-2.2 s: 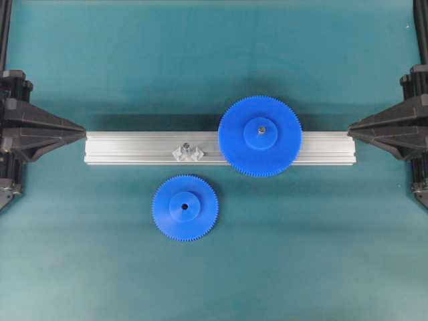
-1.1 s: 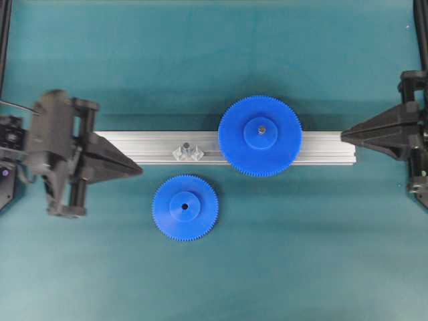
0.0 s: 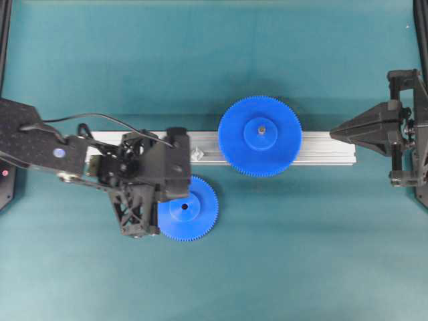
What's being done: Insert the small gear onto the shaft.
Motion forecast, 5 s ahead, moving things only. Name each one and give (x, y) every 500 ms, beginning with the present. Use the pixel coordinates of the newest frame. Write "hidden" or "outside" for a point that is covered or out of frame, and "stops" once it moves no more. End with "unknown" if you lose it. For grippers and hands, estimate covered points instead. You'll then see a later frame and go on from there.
robot's left gripper: (169, 193) (180, 198) (187, 200) (185, 204) (188, 206) (186, 206) stops

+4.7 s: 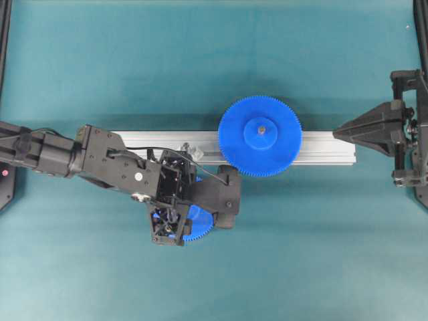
small blue gear: (184, 208) (185, 208) (187, 207) (187, 205) (181, 189) (181, 170) (182, 157) (182, 148) (184, 151) (186, 148) (187, 146)
robot's left gripper: (184, 204) (184, 204) (190, 203) (189, 199) (177, 181) (178, 158) (181, 144) (180, 142) (183, 146) (185, 141) (183, 139)

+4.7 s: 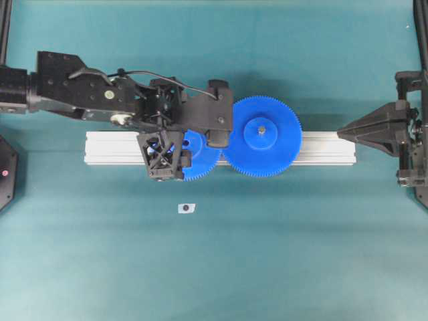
robot's left gripper: (186, 142) (181, 138) (177, 138) (173, 139) (178, 140) (180, 142) (184, 142) (182, 141) (186, 135) (179, 139) (177, 140)
robot's right gripper: (354, 132) (354, 131) (354, 131) (354, 131) (354, 131) (354, 131) (354, 132) (359, 132) (364, 133) (367, 135) (371, 136)

